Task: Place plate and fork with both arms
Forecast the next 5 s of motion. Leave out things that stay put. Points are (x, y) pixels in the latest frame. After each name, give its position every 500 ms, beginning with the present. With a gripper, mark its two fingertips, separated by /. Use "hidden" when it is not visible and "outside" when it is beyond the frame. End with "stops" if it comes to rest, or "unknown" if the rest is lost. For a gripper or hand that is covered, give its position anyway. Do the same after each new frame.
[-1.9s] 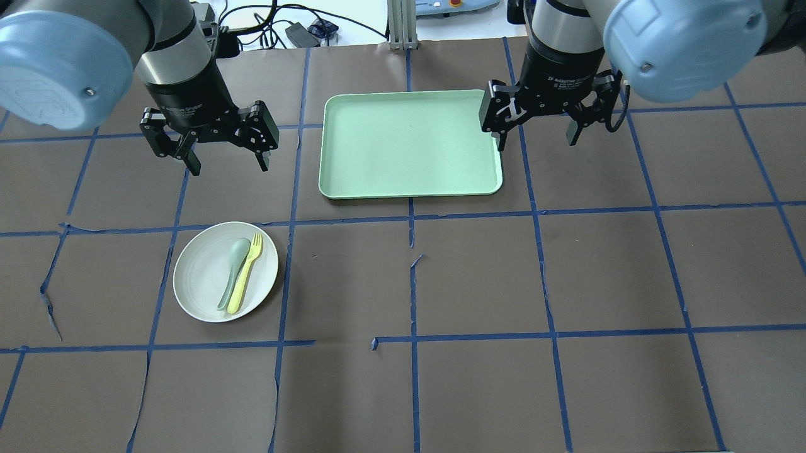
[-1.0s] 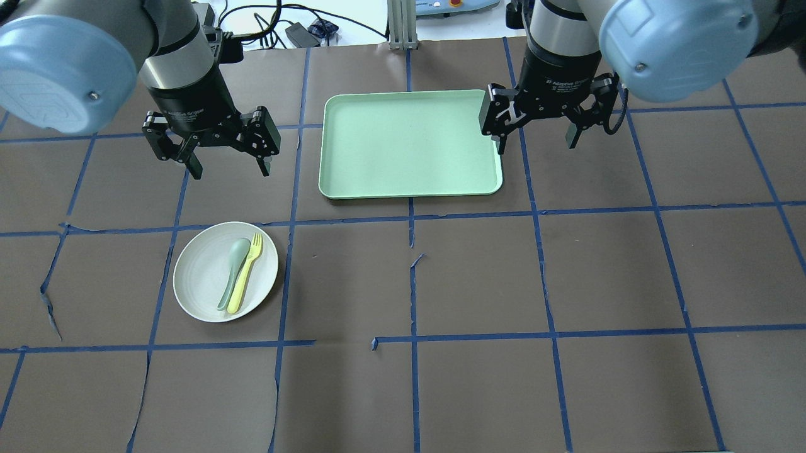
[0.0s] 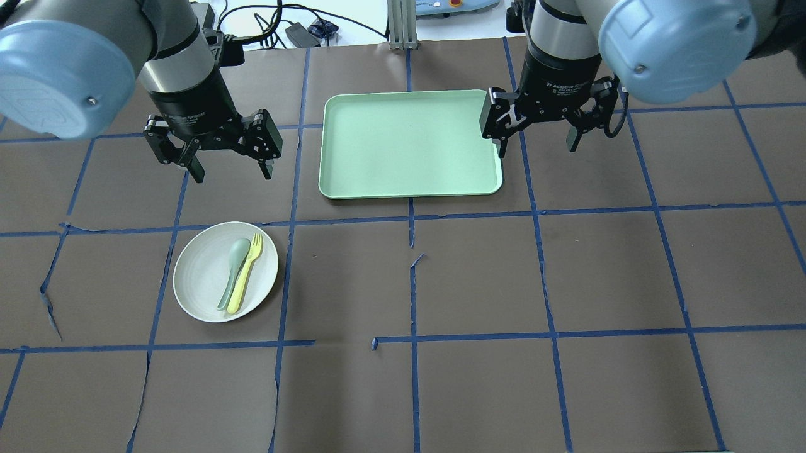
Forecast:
white round plate: (225, 272) (225, 272) (225, 272) (225, 272) (225, 272) (225, 272) (225, 272) (225, 272) (227, 272) (227, 256) (239, 216)
yellow plastic fork: (246, 273) (246, 273) (246, 273) (246, 273) (246, 273) (246, 273) (246, 273) (246, 273) (247, 273) (247, 259) (260, 219)
pale green spoon: (234, 271) (234, 271) (234, 271) (234, 271) (234, 271) (234, 271) (234, 271) (234, 271) (235, 271) (236, 256) (248, 217)
robot's left gripper: (205, 179)/(267, 175) (207, 179)/(269, 175) (208, 179)/(270, 174) (203, 176)/(263, 175) (145, 196)/(200, 190) (117, 239)/(163, 236) (150, 266)/(187, 263) (167, 275)/(197, 273) (178, 277)/(193, 276) (182, 259)/(184, 259) (181, 228)/(183, 227)

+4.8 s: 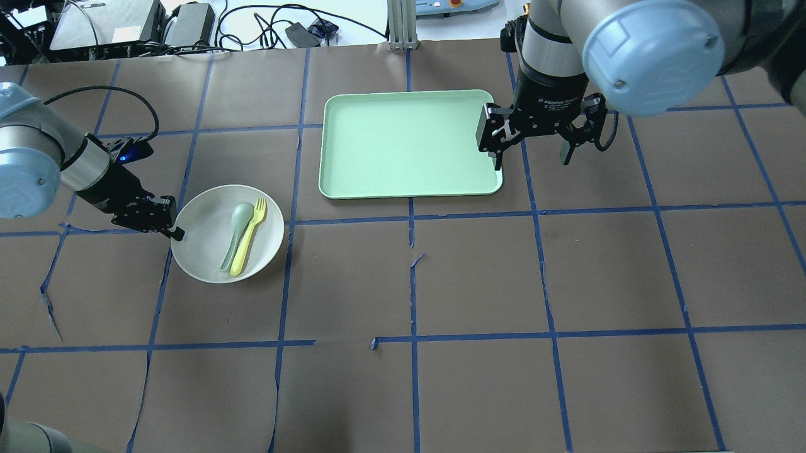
white round plate: (227, 233) (265, 177) (337, 139) (393, 128) (411, 134) stops
yellow plastic fork: (248, 237) (286, 179) (354, 141) (407, 129) (423, 135) stops
pale green spoon: (237, 234) (272, 178) (341, 142) (395, 131) (411, 136) stops
robot's left gripper: (180, 238)/(182, 237) (213, 193)/(215, 193) (298, 150)/(299, 149) (352, 144)/(354, 143) (368, 149)/(370, 148) (368, 148)/(373, 145) (345, 140)/(373, 128) (277, 149)/(322, 145) (236, 166)/(290, 164) (223, 180)/(280, 178) (226, 185)/(282, 182)
robot's right gripper: (500, 165)/(562, 160) (500, 165)/(562, 160) (500, 165)/(562, 160) (500, 165)/(561, 161) (500, 166)/(561, 161) (499, 165)/(561, 161) (494, 150)/(554, 145) (474, 125)/(531, 126) (458, 119)/(503, 122) (450, 123)/(478, 125) (438, 130)/(462, 132)

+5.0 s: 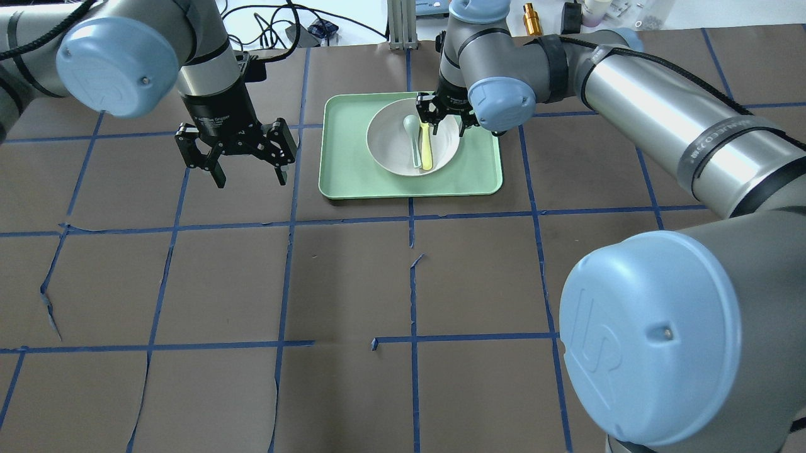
yellow plastic fork: (426, 138) (426, 138) (426, 138) (426, 138) (426, 138) (428, 138) (431, 134) (437, 116) (463, 113) (471, 128) (473, 133)
pale green spoon: (413, 138) (413, 138) (413, 138) (413, 138) (414, 138) (409, 138) (395, 137) stops
robot's right gripper: (438, 130)/(462, 131) (431, 131)/(456, 133) (427, 135)/(448, 137) (423, 143)/(442, 145) (422, 146)/(441, 148) (425, 148)/(438, 149) (430, 146)/(434, 146) (434, 124)/(438, 124) (463, 122)/(467, 123) (467, 140)/(471, 140) (466, 146)/(474, 146)

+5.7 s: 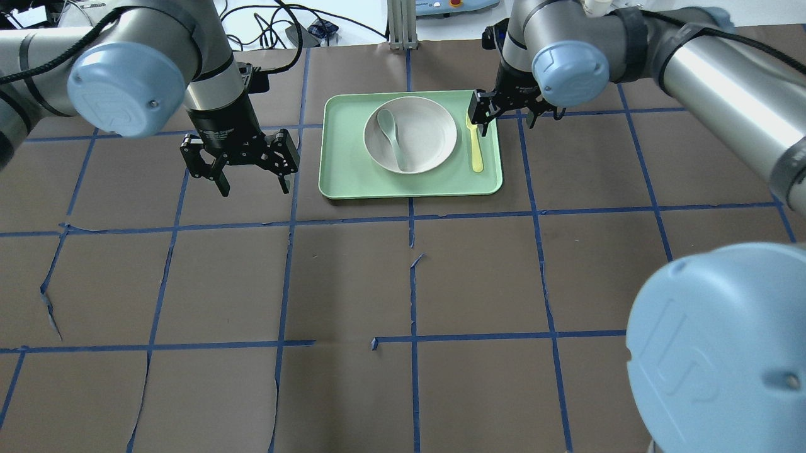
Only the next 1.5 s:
robot's left gripper: (230, 193)/(285, 190) (228, 180)/(285, 174) (219, 152)/(280, 145) (219, 153)/(280, 146)
robot's right gripper: (488, 131)/(528, 124) (508, 123)/(562, 114) (506, 126)/(568, 121) (499, 141)/(561, 138)

